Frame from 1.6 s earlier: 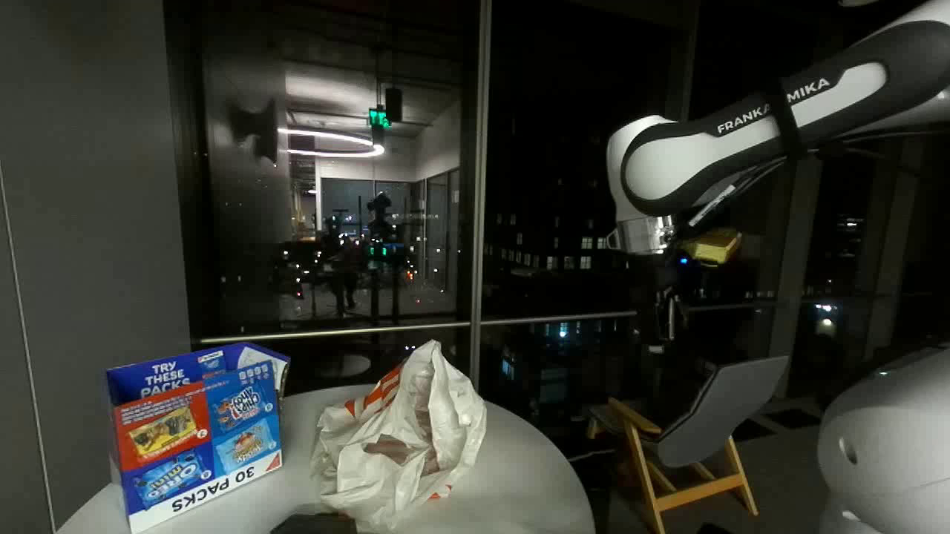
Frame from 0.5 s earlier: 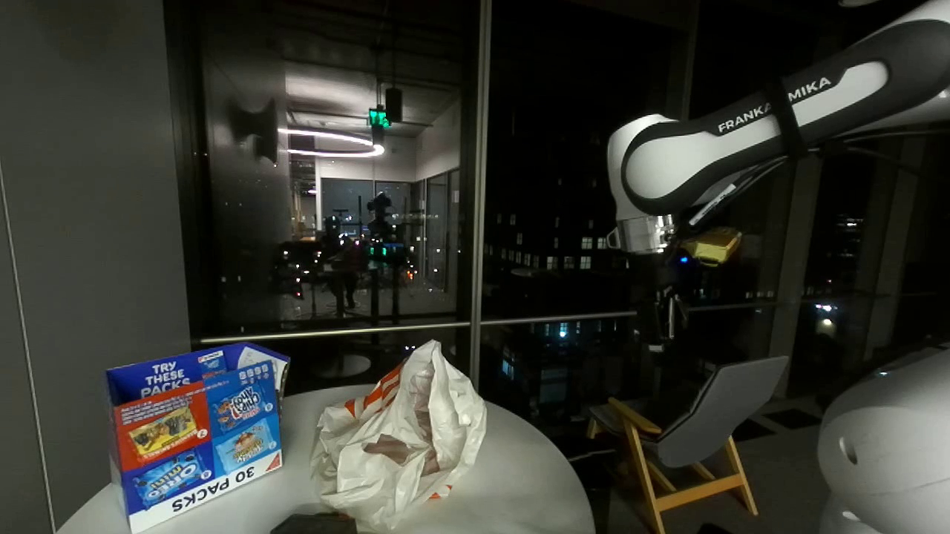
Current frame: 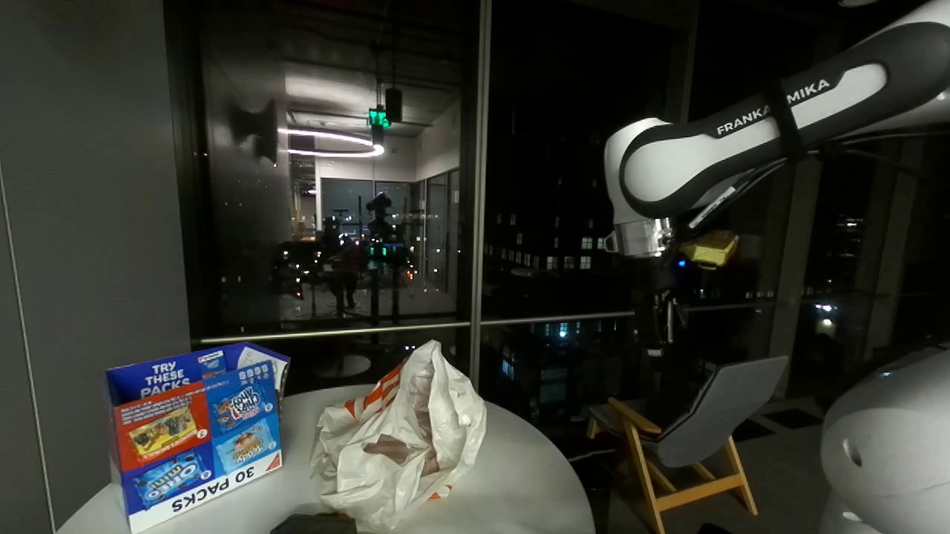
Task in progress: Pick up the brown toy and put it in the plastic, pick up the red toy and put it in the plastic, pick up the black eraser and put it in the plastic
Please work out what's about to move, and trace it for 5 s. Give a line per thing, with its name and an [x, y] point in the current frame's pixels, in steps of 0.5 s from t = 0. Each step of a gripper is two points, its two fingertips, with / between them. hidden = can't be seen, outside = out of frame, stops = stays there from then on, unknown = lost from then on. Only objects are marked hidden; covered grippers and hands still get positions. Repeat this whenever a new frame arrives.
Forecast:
brown plush toy: hidden hidden hidden hidden hidden hidden hidden hidden [416, 469] [455, 405] [477, 395]
gripper: [673, 346]/[661, 368] [609, 406]/[611, 438] [507, 484]/outside [425, 526]/outside outside outside outside outside [450, 471]/[450, 471] [487, 406]/[487, 406] [523, 388]/[523, 388]

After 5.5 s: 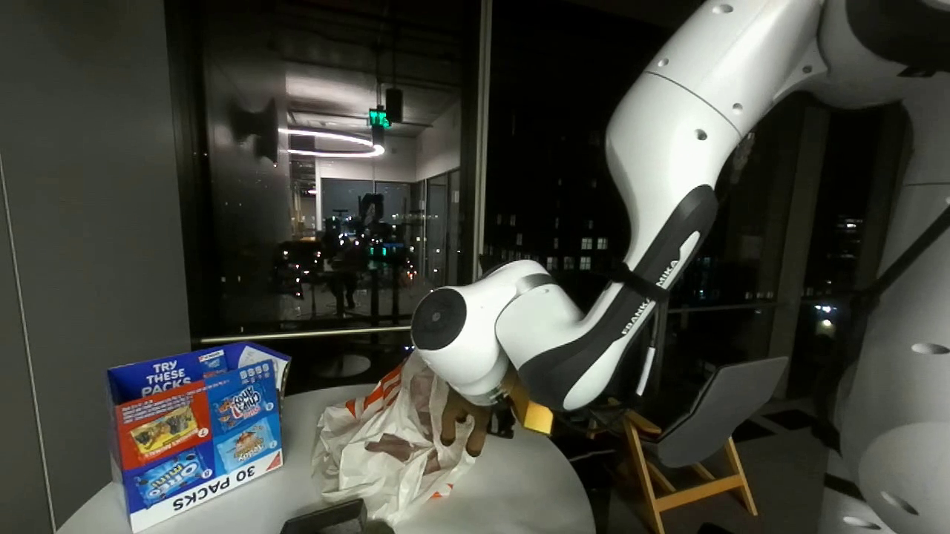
brown plush toy: [475, 412] [443, 420] [438, 436] [428, 454] [415, 449] [406, 447] [405, 446] [408, 448] [413, 451] stops
gripper: [514, 407]/[514, 407] [483, 399]/[483, 399] [475, 428]/[475, 428] [454, 444]/[454, 444] [441, 435]/[441, 436] [422, 427]/[422, 427] [429, 423]/[429, 424] [428, 414]/[421, 439] [441, 383]/[431, 427] [459, 406]/[456, 451] [464, 408]/[463, 454]

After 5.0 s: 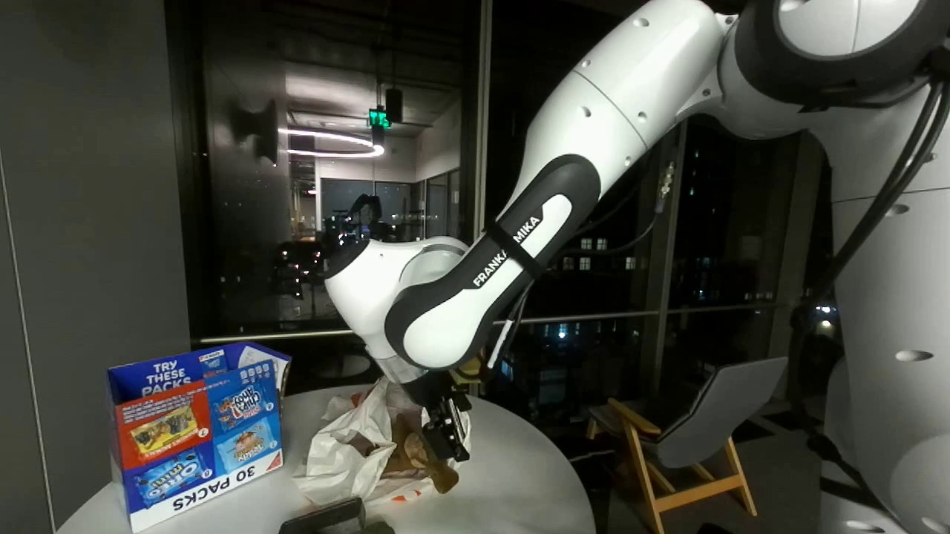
red plush toy with green leaves: [365, 533] [365, 533] [365, 533] [365, 533] [361, 533] [348, 533] [350, 509] [384, 465] [412, 444] [433, 437] [437, 432]
black eraser: [324, 521] [324, 521] hidden [324, 521] [325, 520] [332, 518] [340, 517] [347, 515] stops
gripper: [464, 408]/[463, 454] [399, 481]/outside [312, 511]/outside [295, 515]/outside outside outside [320, 514]/[320, 527] [360, 453]/[357, 466] [386, 410]/[382, 421] [425, 399]/[420, 409] [418, 416]/[413, 425]

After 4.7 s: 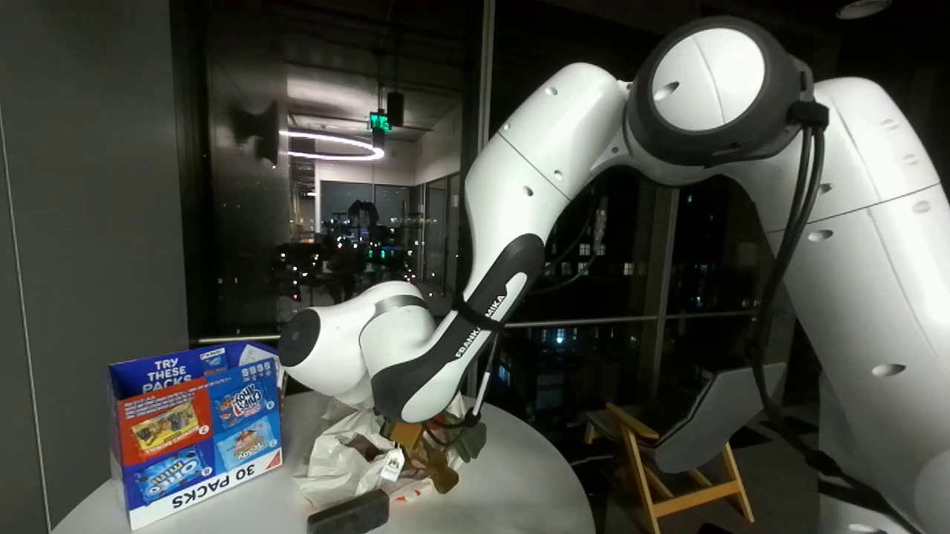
red plush toy with green leaves: [442, 433] [432, 431] [426, 430] [426, 431] [422, 433] [413, 437] [403, 441] stops
gripper: [428, 405]/[423, 415] [409, 417]/[404, 426] [413, 410]/[408, 419] [421, 412]/[416, 421] [403, 421]/[398, 429] [394, 413]/[380, 436] [370, 413]/[347, 453] [339, 435]/[314, 485] [344, 449]/[323, 502] [352, 456]/[342, 504] [360, 459]/[365, 491]

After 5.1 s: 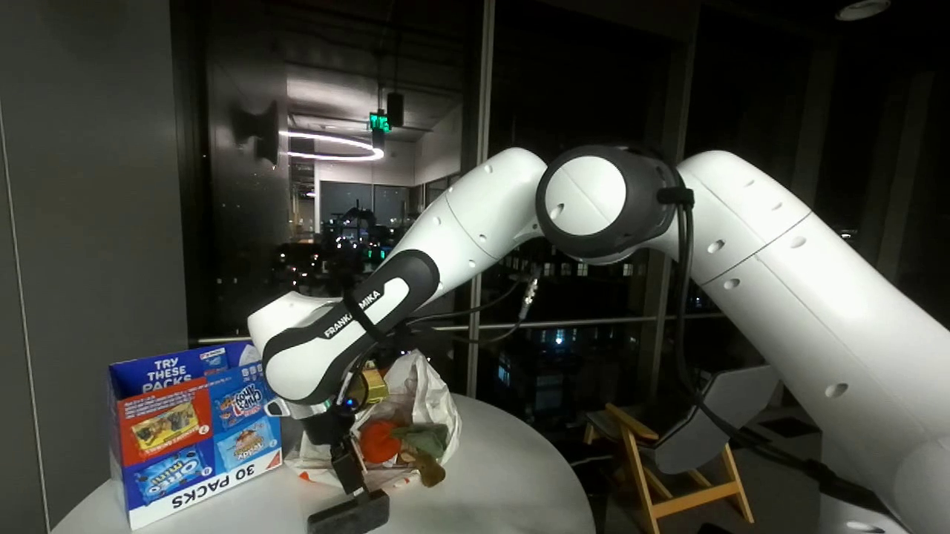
black eraser: [349, 515] [349, 516] [345, 515] [343, 497] [363, 455] [382, 414] [404, 400] [424, 406] [436, 405] [431, 404] [435, 416]
gripper: [359, 468]/[366, 498] [346, 513]/outside [339, 529]/outside [326, 507]/[325, 521] [331, 464]/[324, 479] [371, 414]/[361, 425] [396, 393]/[385, 403] [415, 383]/[404, 392] [443, 380]/[435, 391] [432, 393]/[425, 406] [442, 410]/[436, 423]

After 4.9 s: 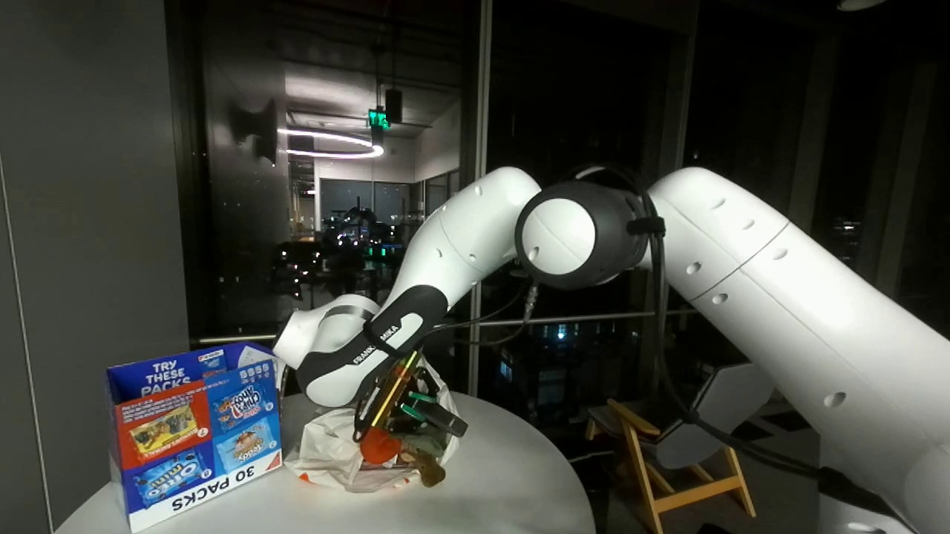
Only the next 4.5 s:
brown plush toy: [410, 454] [404, 451] [399, 446] [399, 446] [397, 446] stops
red plush toy with green leaves: [401, 442] [394, 448] [389, 444] [390, 445] [388, 449] stops
black eraser: [436, 415] [422, 422] [409, 412] [407, 411] [402, 410] [393, 411] stops
gripper: [443, 408]/[436, 421] [430, 413]/[423, 426] [415, 398]/[408, 409] [414, 389]/[407, 400] [418, 383]/[402, 410] [391, 385]/[369, 422] [373, 396]/[348, 434] [366, 443]/[341, 481] [358, 458]/[332, 498] [334, 470]/[306, 509]

